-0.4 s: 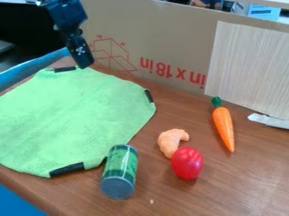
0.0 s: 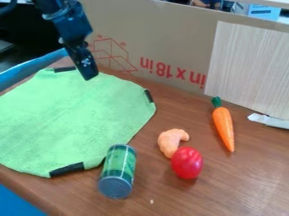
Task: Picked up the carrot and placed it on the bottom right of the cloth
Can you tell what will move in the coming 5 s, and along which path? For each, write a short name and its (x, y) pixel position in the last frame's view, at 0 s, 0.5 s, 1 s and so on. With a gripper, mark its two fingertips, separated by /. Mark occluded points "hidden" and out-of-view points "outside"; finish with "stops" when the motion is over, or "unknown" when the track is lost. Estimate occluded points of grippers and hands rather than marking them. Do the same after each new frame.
orange toy carrot: (224, 124) (224, 124) (224, 124) (224, 124) (224, 124) (224, 124) (224, 124) (212, 117) (193, 106) (174, 94) (145, 86)
black robot gripper: (83, 67)/(92, 78) (112, 82)/(129, 91) (140, 96)/(167, 105) (165, 109)/(197, 116) (182, 115)/(217, 119) (194, 114)/(229, 115) (200, 120)/(233, 120) (193, 117)/(224, 117) (177, 107)/(205, 107) (162, 97)/(186, 98) (135, 88)/(157, 91)

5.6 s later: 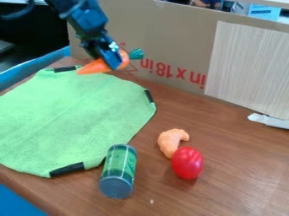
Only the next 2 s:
orange toy carrot: (110, 62) (80, 55) (64, 57) (61, 66) (61, 75)
black robot gripper: (102, 63)/(116, 68) (77, 56)/(84, 61) (59, 59)/(63, 64) (57, 67)/(60, 72) (56, 76)/(59, 81)

